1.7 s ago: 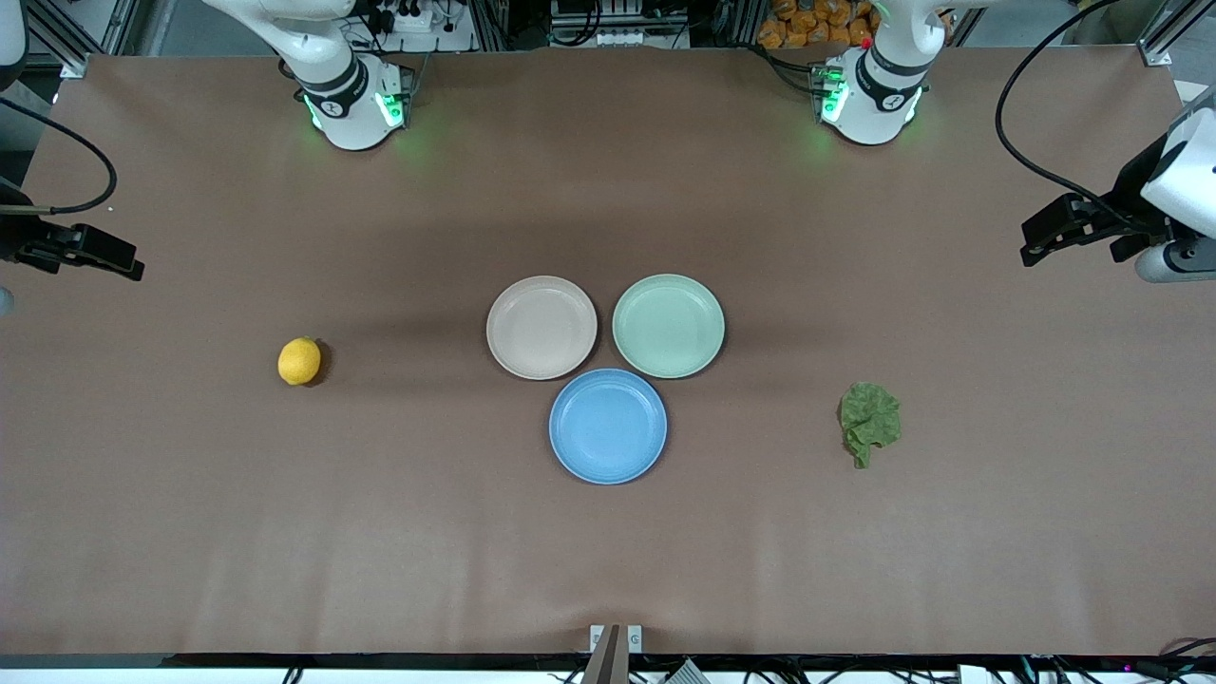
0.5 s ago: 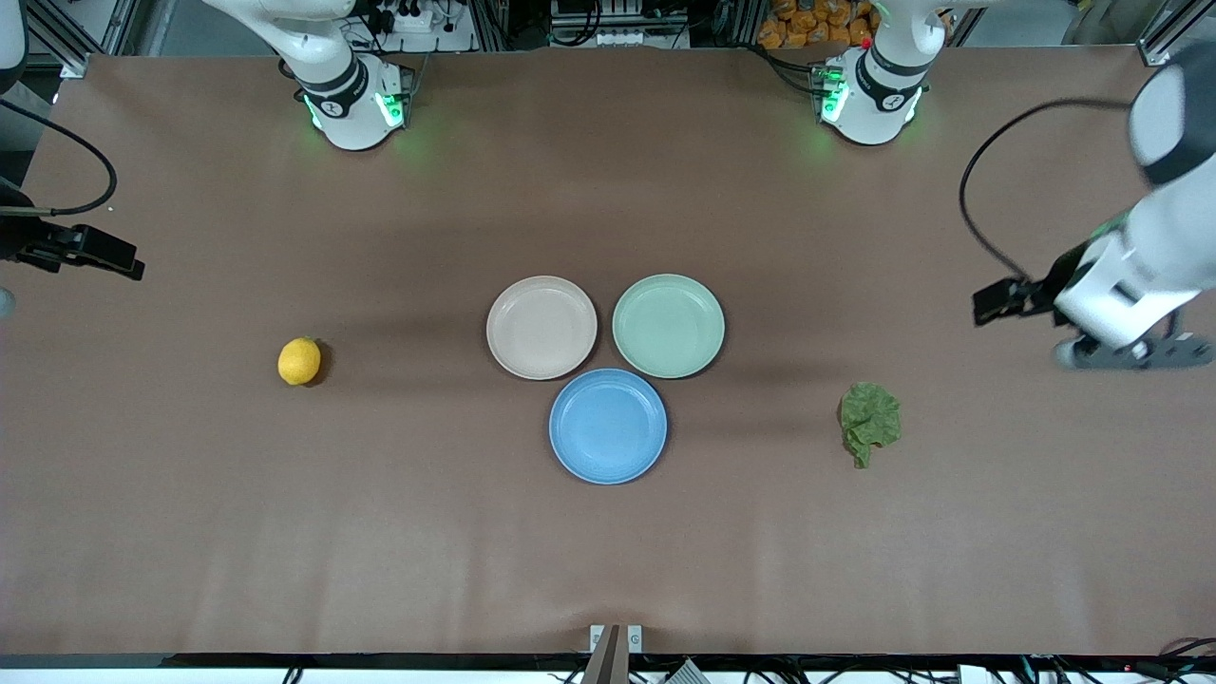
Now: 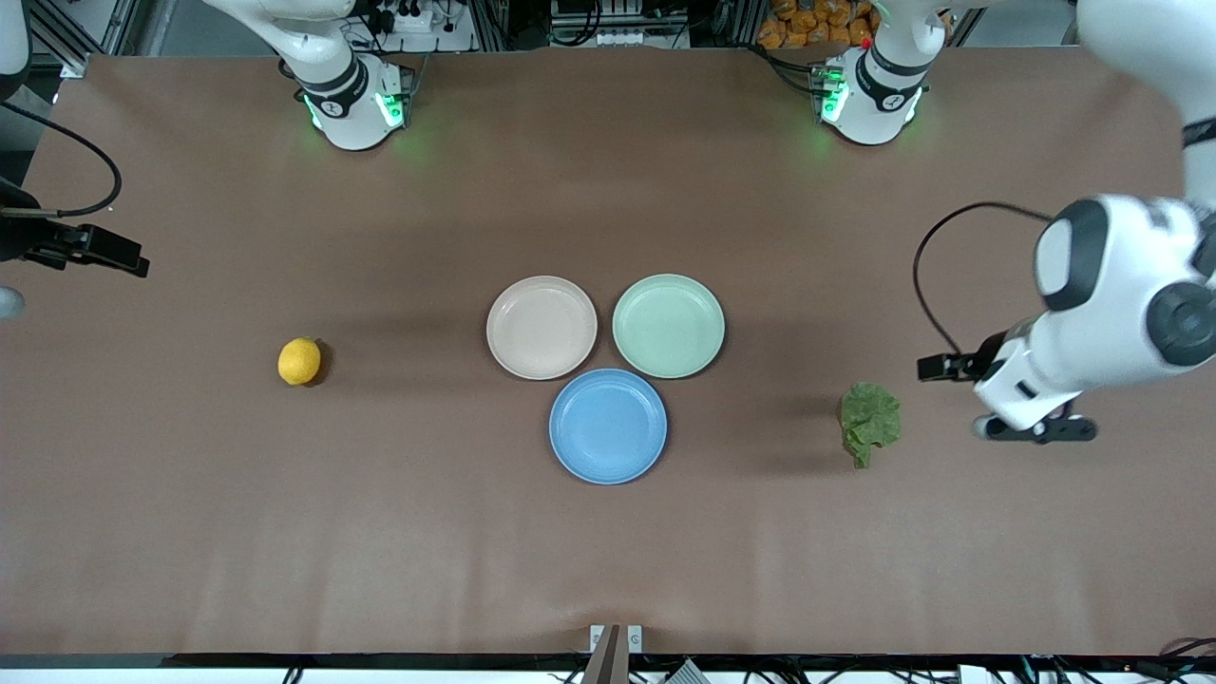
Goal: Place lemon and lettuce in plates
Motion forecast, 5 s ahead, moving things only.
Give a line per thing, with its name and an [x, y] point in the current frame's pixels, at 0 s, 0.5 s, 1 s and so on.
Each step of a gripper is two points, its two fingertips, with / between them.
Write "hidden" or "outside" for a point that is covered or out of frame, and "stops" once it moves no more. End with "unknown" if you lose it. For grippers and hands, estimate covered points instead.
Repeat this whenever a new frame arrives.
green lettuce leaf: [870, 422] [870, 422] [870, 422] [870, 422] [870, 422] [875, 424] [868, 419] [851, 406] [788, 374] [733, 333] [700, 325]
robot's left gripper: [924, 376]/[985, 375] [879, 408]/[932, 408] [852, 416]/[902, 416] [842, 421]/[892, 421] [852, 425]/[889, 426] [867, 428]/[871, 428] [868, 433]/[870, 433] [840, 415]/[842, 415] [780, 382]/[782, 382] [733, 341]/[736, 341] [678, 324]/[681, 323]
robot's right gripper: [70, 263]/[145, 270] [78, 268]/[149, 275] [104, 296]/[171, 303] [158, 318]/[217, 324] [194, 328]/[247, 335] [223, 340]/[273, 347] [247, 350]/[294, 356] [267, 357]/[313, 362] [279, 356]/[323, 361] stops

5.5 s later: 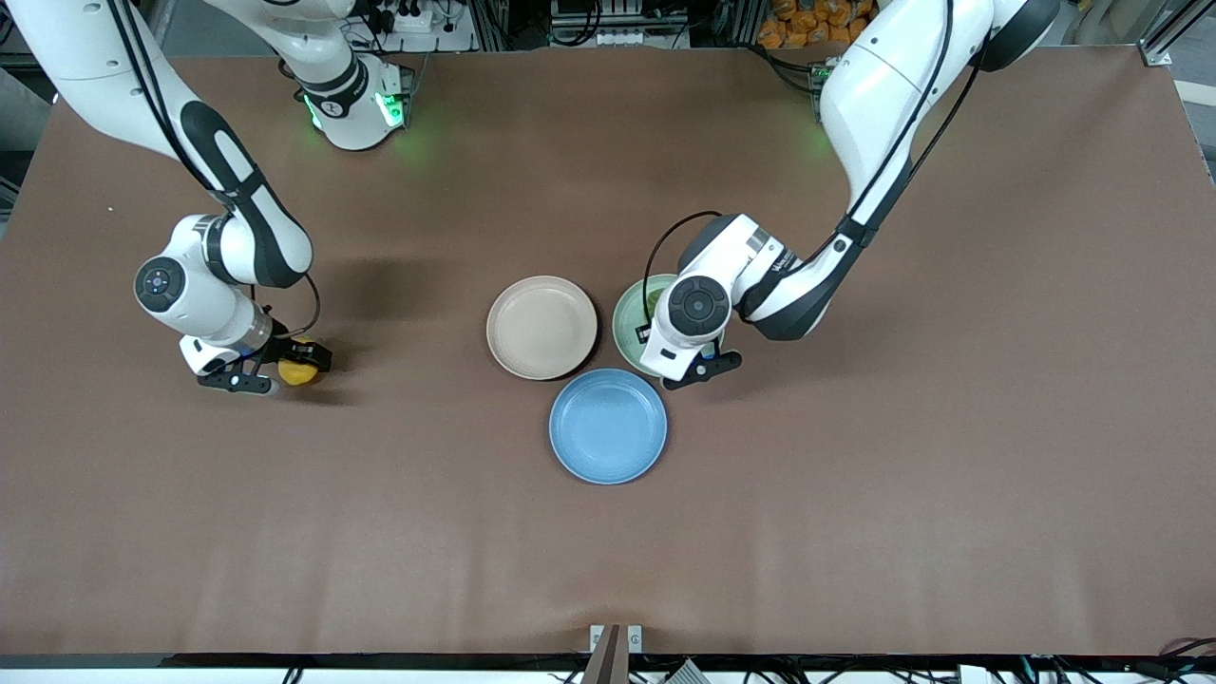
yellow lemon: [298, 361] [296, 359] [296, 369] [296, 380] [312, 387] [355, 382] [409, 368] [464, 355] [497, 354] [516, 351] [526, 347]
robot's left gripper: [660, 330]/[686, 321] [663, 348]/[712, 328] [733, 361]/[788, 340] [835, 367]/[897, 353] [903, 342]/[974, 332] [975, 303]/[1053, 294] [991, 286]/[1073, 277] [1022, 277]/[1101, 267] [1020, 267]/[1100, 258] stops
robot's right gripper: [285, 361]/[325, 366] [293, 363]/[321, 366] [287, 364]/[315, 367] [284, 378]/[315, 379] [306, 387]/[340, 385] [345, 380]/[379, 380] [401, 364]/[435, 366] [452, 349]/[486, 350] [490, 355]/[521, 358] [510, 345]/[540, 351] [524, 337]/[554, 343]

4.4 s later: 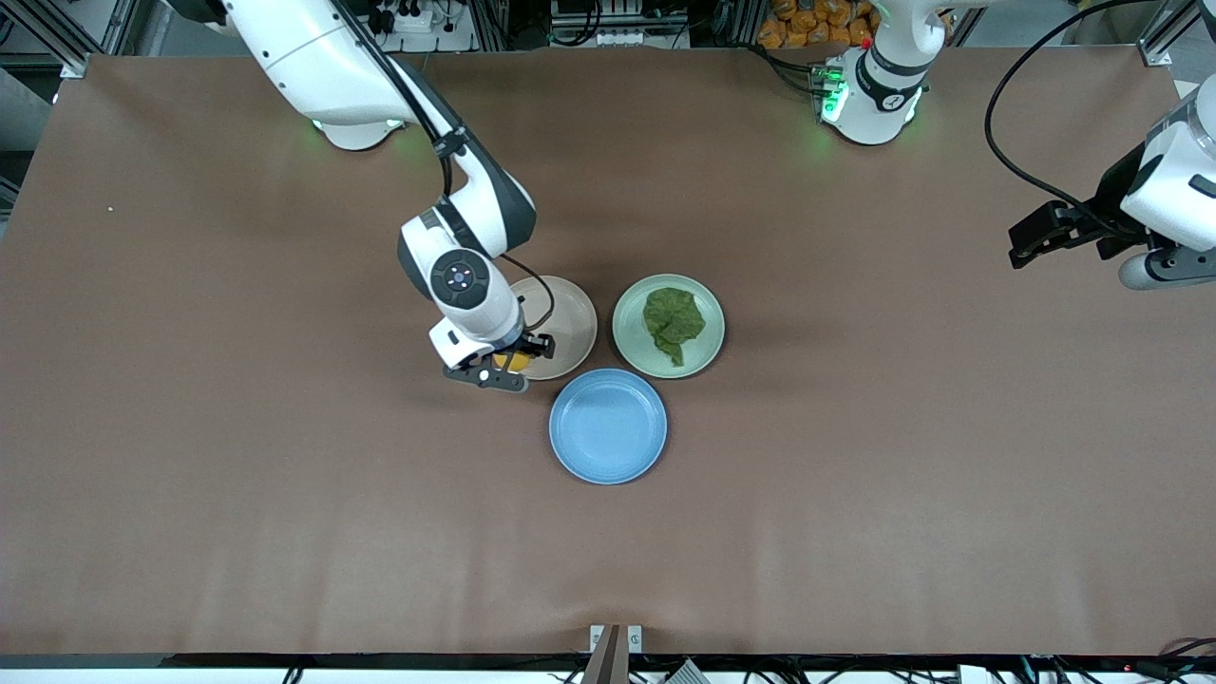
yellow lemon: [513, 352] [523, 348] [534, 345] stops
robot's right gripper: [503, 348]/[533, 353] [522, 339]/[552, 345] [524, 336]/[556, 343] [514, 338]/[561, 347] [498, 344]/[547, 357] [469, 350]/[521, 363] [372, 329]/[432, 339] [261, 315]/[326, 321] [152, 307]/[223, 314] [54, 285]/[132, 290] [56, 271]/[133, 276]

